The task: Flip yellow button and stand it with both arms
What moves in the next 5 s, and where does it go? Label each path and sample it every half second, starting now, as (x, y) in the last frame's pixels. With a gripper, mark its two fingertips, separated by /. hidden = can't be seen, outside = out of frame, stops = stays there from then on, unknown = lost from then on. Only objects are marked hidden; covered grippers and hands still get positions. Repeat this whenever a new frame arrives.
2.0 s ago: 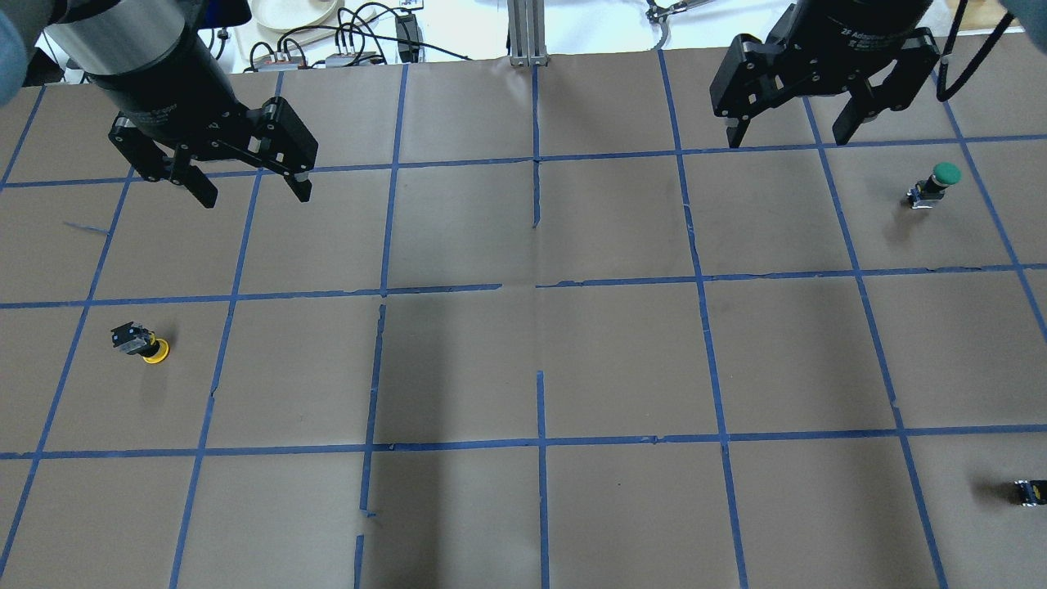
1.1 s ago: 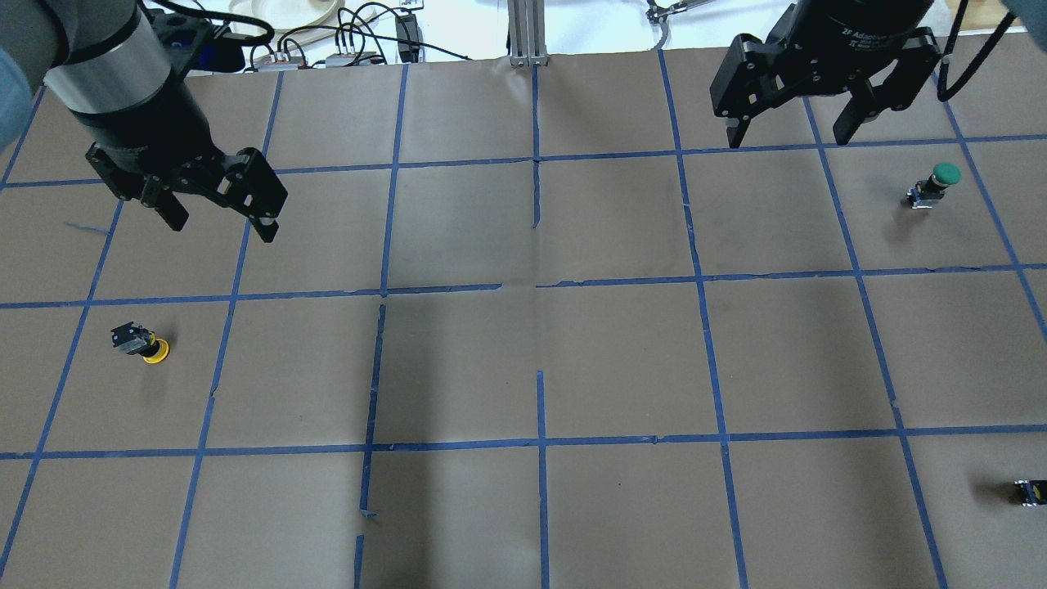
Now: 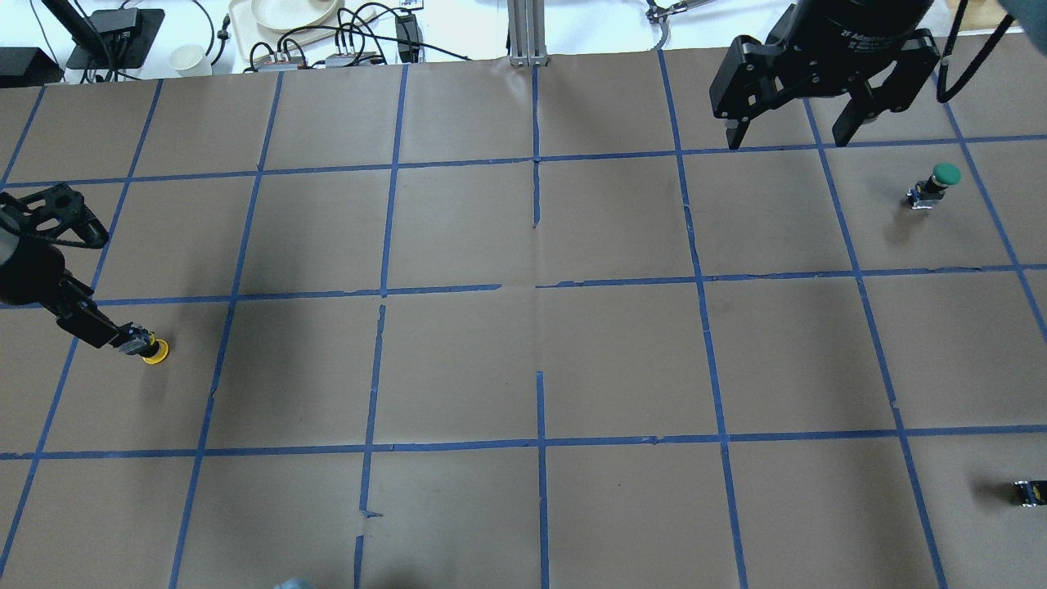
yellow push button: (139, 342) (139, 342) (139, 342) (139, 342) (139, 342) (150, 342) (238, 317) (350, 270) (432, 220) (500, 171) (524, 155)
robot's left gripper: (90, 293)/(130, 328) (99, 302)/(117, 350) (118, 310)/(125, 359) (127, 315)/(131, 361) (133, 330)/(135, 349) (155, 328)/(158, 345) (221, 303)/(225, 316) (310, 280)/(315, 286) (403, 234)/(403, 231) (468, 188)/(465, 176) (513, 156)/(509, 138)
robot's right gripper: (736, 142)/(833, 139) (736, 141)/(834, 138) (735, 144)/(832, 141) (734, 144)/(832, 141) (735, 144)/(832, 141) (734, 143)/(832, 141) (739, 138)/(837, 136) (745, 134)/(843, 133) (774, 118)/(871, 124) (806, 105)/(890, 143) (708, 45)/(750, 141)

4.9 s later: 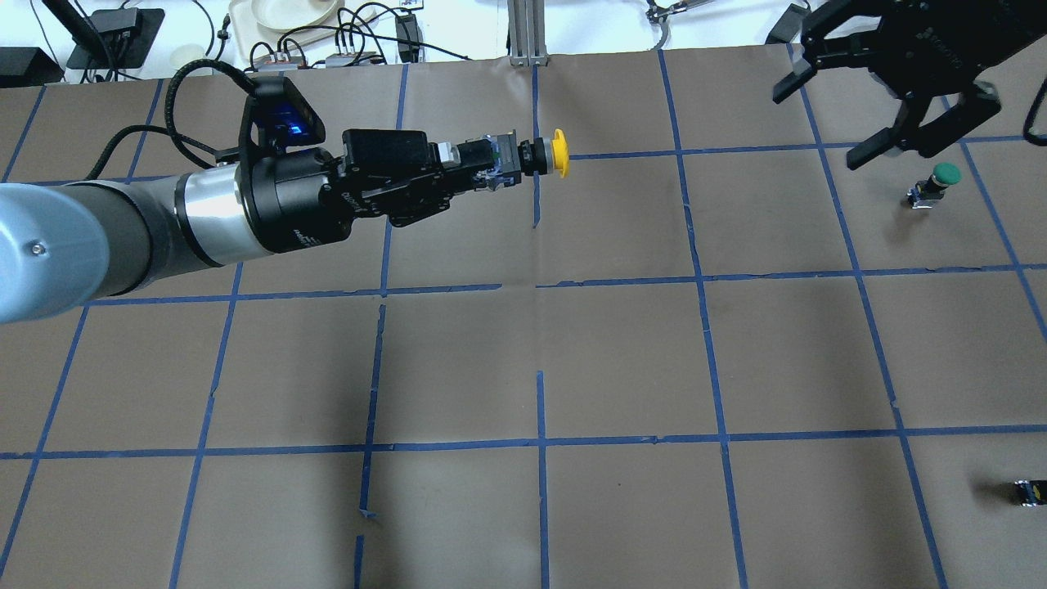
yellow push button: (519, 159) (549, 140) (554, 138) (557, 138) (560, 138) (560, 135) (573, 133) (603, 141) (628, 149) (739, 195) (867, 248)
robot's left gripper: (505, 163)/(502, 146) (528, 150)/(524, 130) (530, 153)/(526, 132) (533, 154)/(529, 133) (534, 154)/(530, 134) (534, 154)/(530, 134) (535, 156)/(531, 136) (529, 187)/(518, 138) (502, 218)/(496, 171) (395, 262)/(403, 235) (310, 289)/(349, 275)
robot's right gripper: (728, 64)/(778, 151) outside/(638, 111) outside/(620, 118) (595, 46)/(618, 154) (558, 61)/(586, 169) (548, 86)/(570, 159) (548, 98)/(562, 145) (559, 107)/(573, 148) (652, 141)/(676, 170) (793, 210)/(825, 214) (904, 257)/(929, 252)

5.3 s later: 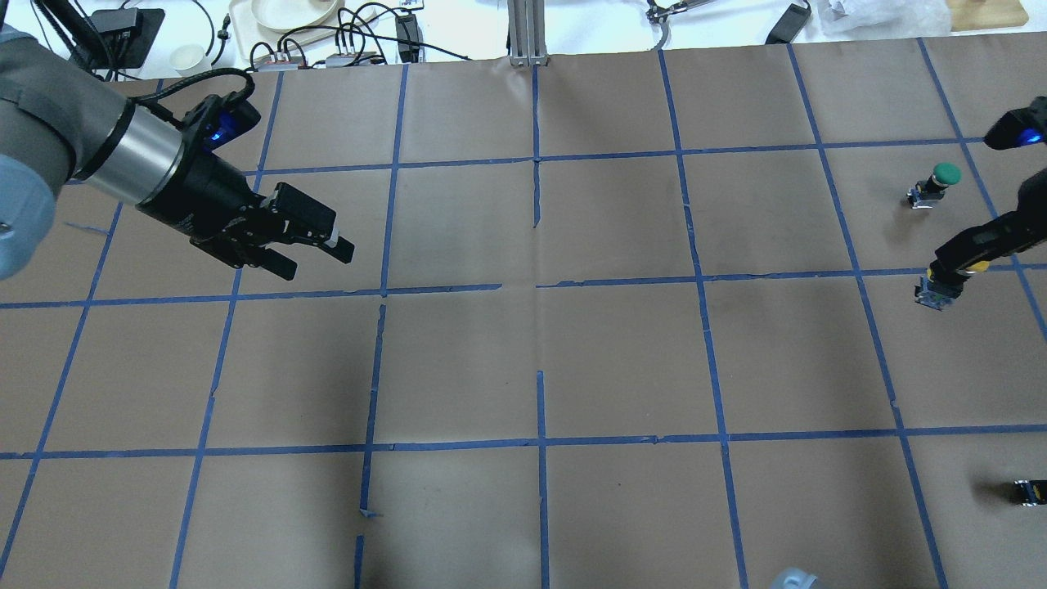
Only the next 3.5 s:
yellow push button: (950, 283) (995, 306) (990, 319) stops
robot's left gripper: (296, 269)/(353, 254) (273, 223)/(351, 224) (261, 201)/(344, 207) (224, 147)/(310, 151) (198, 143)/(283, 148) (196, 140)/(282, 145) (203, 136)/(288, 141) (202, 134)/(289, 139)
robot's right gripper: (965, 282)/(985, 273) (994, 311)/(1008, 296) (987, 318)/(1000, 302) (1001, 312)/(1033, 273) (1038, 255)/outside (990, 178)/outside (829, 150)/(917, 136) (770, 151)/(864, 145)

